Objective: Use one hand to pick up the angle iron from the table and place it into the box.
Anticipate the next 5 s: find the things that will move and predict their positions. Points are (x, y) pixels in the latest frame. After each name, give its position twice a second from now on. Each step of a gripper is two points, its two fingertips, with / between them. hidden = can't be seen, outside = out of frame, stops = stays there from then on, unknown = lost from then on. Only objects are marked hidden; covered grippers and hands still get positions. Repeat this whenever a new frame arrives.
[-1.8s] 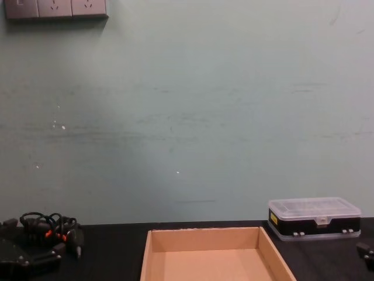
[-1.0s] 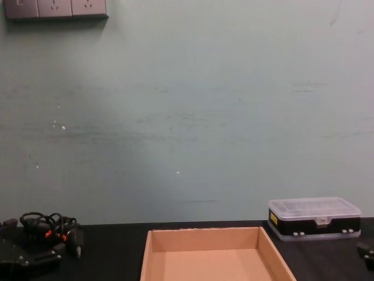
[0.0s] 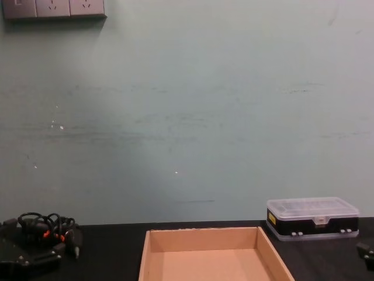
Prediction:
robot's right gripper: (362, 250)/outside (361, 241)/outside (364, 219)/outside outside/(363, 221) outside outside outside outside outside outside outside

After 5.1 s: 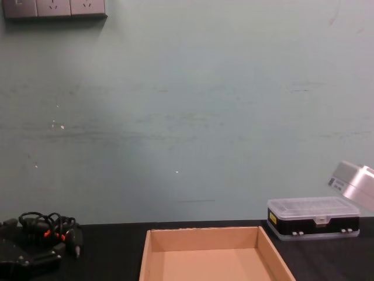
silver angle iron: hidden hidden (305, 280) (283, 251) (268, 253) (256, 266) (244, 278) stops
robot's right gripper: outside outside outside (268, 248)/(270, 228) (244, 250)/(250, 234) (234, 263)/(241, 248) (233, 273)/(242, 254) (240, 248)/(258, 217) (230, 238)/(255, 205) outside/(229, 250) outside

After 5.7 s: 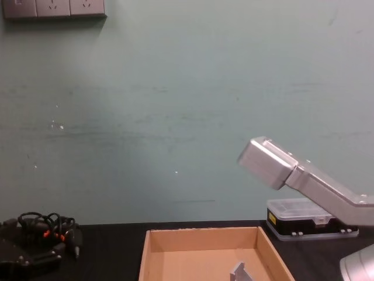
silver angle iron: hidden hidden hidden hidden hidden (234, 263) (243, 224) (251, 232) (251, 238) (250, 258) (250, 262)
robot's right gripper: outside outside outside outside outside (238, 246)/(240, 242) (239, 219)/(242, 216) (247, 228)/(250, 225) (246, 234)/(249, 232) (243, 240)/(246, 237) (238, 237)/(252, 226)

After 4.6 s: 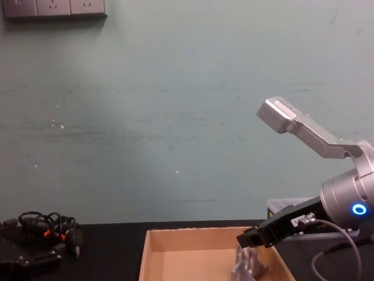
robot's right gripper: (241, 241)/(246, 237) (237, 231)/(254, 217) (223, 221)/(253, 196) (201, 263)/(238, 229) outside outside outside outside outside outside outside

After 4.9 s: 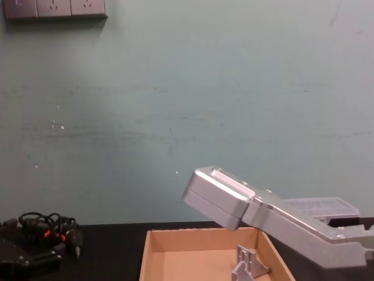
silver angle iron: hidden hidden hidden (247, 252) (216, 249) (201, 256) (197, 268) (192, 280) stops
robot's right gripper: outside outside outside (246, 248)/(250, 244) (214, 242)/(216, 239) (188, 257)/(191, 254) (189, 264)/(192, 261) (187, 271)/(193, 265) (187, 244)/(208, 226) (245, 219)/(280, 190) (338, 227)/outside

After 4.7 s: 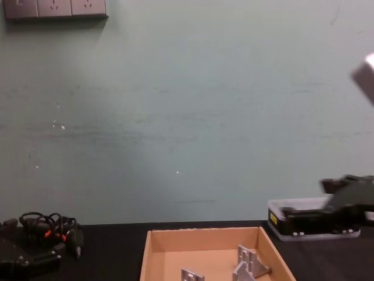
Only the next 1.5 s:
robot's right gripper: (285, 215)/(322, 187) (344, 230)/outside (340, 229)/outside (339, 229)/outside

